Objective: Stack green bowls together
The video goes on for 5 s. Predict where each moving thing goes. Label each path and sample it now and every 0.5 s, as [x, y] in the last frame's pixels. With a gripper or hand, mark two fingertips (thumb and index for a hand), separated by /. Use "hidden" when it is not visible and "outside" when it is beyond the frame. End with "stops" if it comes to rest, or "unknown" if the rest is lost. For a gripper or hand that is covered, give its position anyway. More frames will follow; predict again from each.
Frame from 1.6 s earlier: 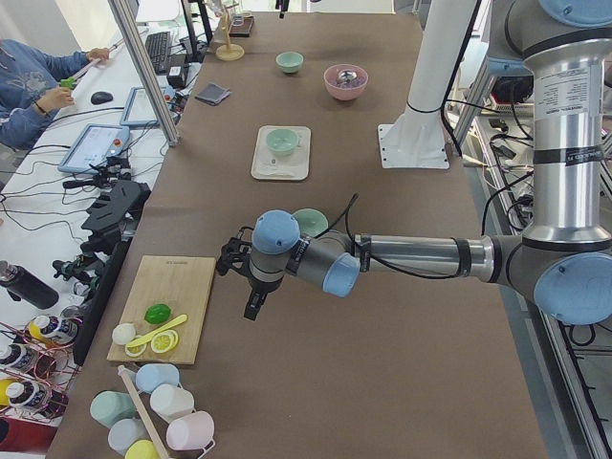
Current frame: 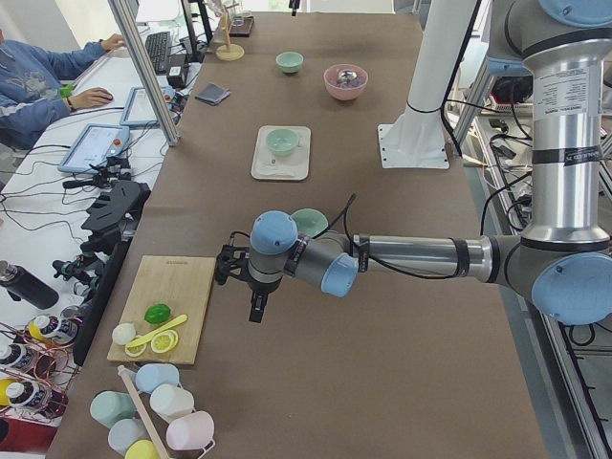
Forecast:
green bowl: [308, 227] [308, 227] [308, 227] [308, 227] [308, 227] [306, 225] [302, 221] [294, 194] [286, 167] [279, 140] [279, 134]
green bowl: [290, 62] [290, 62] [290, 62] [289, 62] [288, 64] [280, 64] [267, 62] hidden hidden hidden hidden
left gripper: [254, 322]/[256, 317] [262, 299]/[263, 295] [269, 276]/[271, 272] [276, 257]/[277, 253] [281, 253]/[282, 249] [288, 248]/[289, 244] [296, 239]/[297, 234] [289, 210]/[289, 205] [281, 180]/[282, 176] [274, 151]/[275, 147] [275, 145]/[276, 141]
right gripper: [294, 16]/[295, 14] [293, 30]/[293, 28] [292, 45]/[292, 42] [290, 57]/[290, 54] [287, 58]/[287, 56] [280, 58]/[280, 55] [269, 58]/[269, 55] [276, 76]/[276, 73] [283, 93]/[283, 91] [289, 111]/[289, 108] [283, 89]/[283, 86]
hand on the right: [119, 46]/[126, 40] [120, 47]/[127, 42] [121, 47]/[128, 43] [122, 48]/[128, 44] [122, 46]/[128, 43] [133, 44]/[142, 41] [155, 40]/[167, 38] stops

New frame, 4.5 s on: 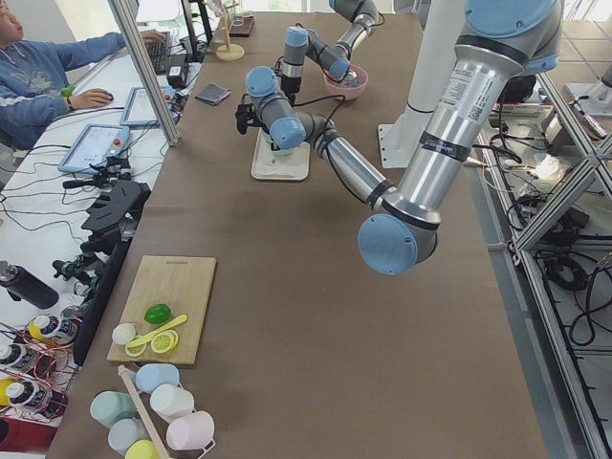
left gripper: [274, 150]/[274, 146] [275, 145]/[276, 141] [277, 140]/[277, 136] [269, 155]/[269, 151] [262, 184]/[263, 180] [260, 240]/[262, 235] [258, 296]/[260, 291] [266, 318]/[269, 312] [276, 323]/[277, 318] [275, 319]/[277, 315] [274, 317]/[276, 313]
right gripper: [290, 112]/[290, 109] [282, 88]/[283, 85] [275, 64]/[276, 61] [273, 55]/[275, 51] [272, 45]/[275, 41] [275, 32]/[276, 29] [278, 20]/[278, 18] stops

